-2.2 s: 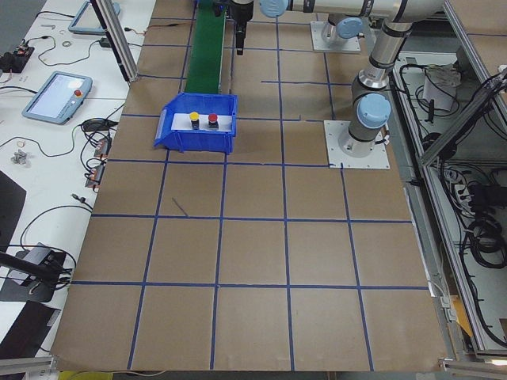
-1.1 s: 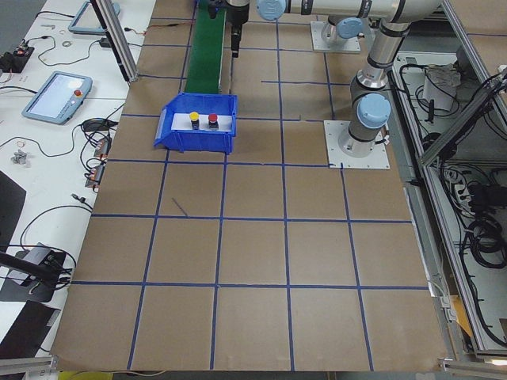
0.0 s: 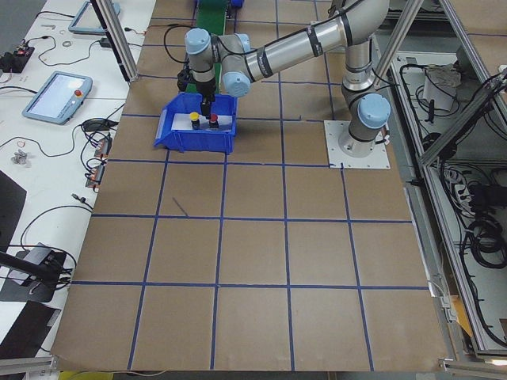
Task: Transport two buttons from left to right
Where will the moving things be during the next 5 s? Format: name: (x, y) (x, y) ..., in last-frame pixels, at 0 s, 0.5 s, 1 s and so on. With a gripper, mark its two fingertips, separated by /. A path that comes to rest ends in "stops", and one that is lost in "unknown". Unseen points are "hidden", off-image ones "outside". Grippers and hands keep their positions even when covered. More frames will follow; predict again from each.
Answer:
red push button: (213, 122) (213, 122) (213, 122) (212, 118) (206, 103) (200, 88) (197, 78) (202, 83) (204, 82) (204, 80) hidden
robot's left gripper: (209, 120)/(213, 103) (211, 129)/(215, 114) (212, 129)/(215, 116) (212, 125)/(213, 118) (203, 109)/(205, 102) (195, 75)/(195, 68) (196, 80)/(196, 75) (202, 87)/(203, 81) (203, 86)/(205, 77) (200, 79)/(202, 67) (200, 99)/(203, 84)

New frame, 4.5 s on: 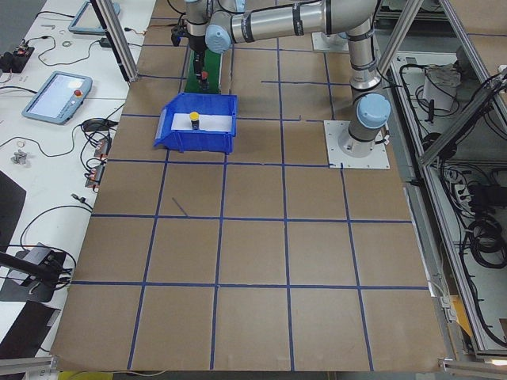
red push button: (204, 80) hidden hidden hidden hidden hidden hidden (206, 65) (206, 64) (206, 62) (206, 59)
yellow push button: (195, 121) (195, 121) (195, 121) (195, 121) (195, 121) (195, 121) (195, 115) (196, 103) (197, 91) (199, 79) (201, 80)
robot's left gripper: (200, 79)/(202, 67) (200, 99)/(203, 84) (198, 114)/(201, 98) (192, 122)/(196, 107) (193, 125)/(196, 110) (193, 124)/(195, 116) (190, 116)/(191, 109) (195, 100)/(196, 93) (196, 93)/(197, 86) (197, 77)/(198, 70) (200, 78)/(201, 71)

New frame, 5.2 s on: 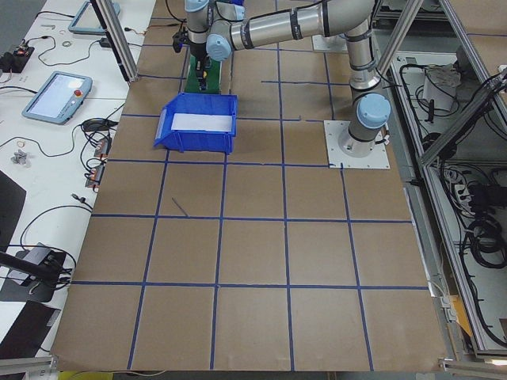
red push button: (207, 59) hidden hidden hidden hidden hidden hidden (208, 46) (208, 45) stops
robot's left gripper: (201, 81)/(202, 74) (202, 84)/(203, 78) (202, 84)/(203, 78) (200, 85)/(202, 78) (200, 87)/(201, 81) (201, 87)/(203, 77) (208, 70)/(210, 55) (237, 60)/(239, 45) (249, 64)/(251, 49) stops

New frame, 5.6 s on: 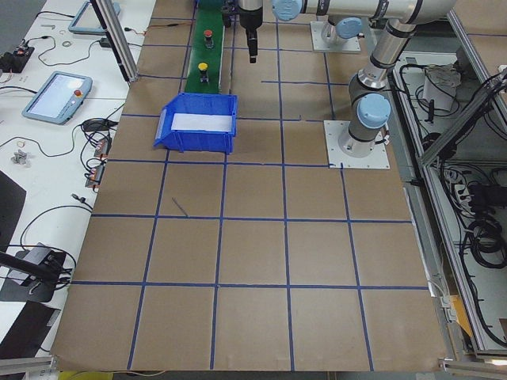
red push button: (208, 39) (209, 37) (209, 35) (209, 34) (209, 32) (210, 30) (210, 29) (210, 27) (210, 25) stops
yellow push button: (204, 72) (204, 70) (204, 68) (204, 67) (204, 65) (204, 63) (205, 61) (205, 58) (205, 56) stops
robot's right gripper: outside outside outside outside outside outside outside outside (213, 9)/outside (213, 9)/outside (210, 4)/outside

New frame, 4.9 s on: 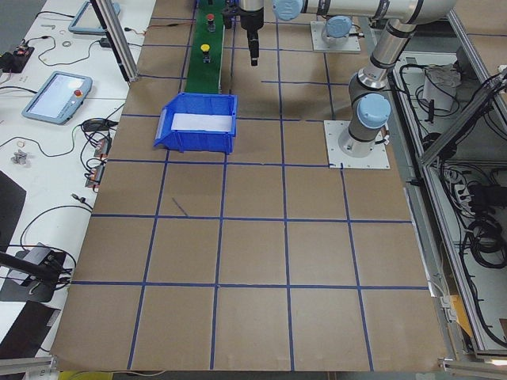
yellow push button: (206, 53) (206, 51) (207, 50) (207, 48) (207, 46) (207, 45) (207, 43) (208, 41) (208, 40) stops
robot's right gripper: (210, 4)/outside (209, 7)/outside (209, 9)/outside (209, 12)/(209, 3) (210, 16)/(210, 7) (210, 16)/(210, 11) (208, 2)/outside outside outside outside outside

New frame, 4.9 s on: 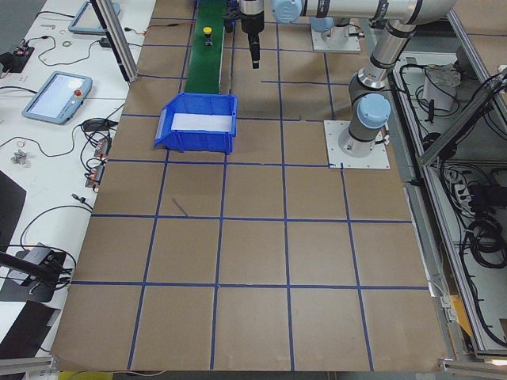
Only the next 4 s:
yellow push button: (208, 36) (208, 35) (208, 33) (209, 31) (209, 30) (209, 28) (209, 27) stops
robot's right gripper: outside outside outside outside (218, 2)/outside (222, 9)/outside stops

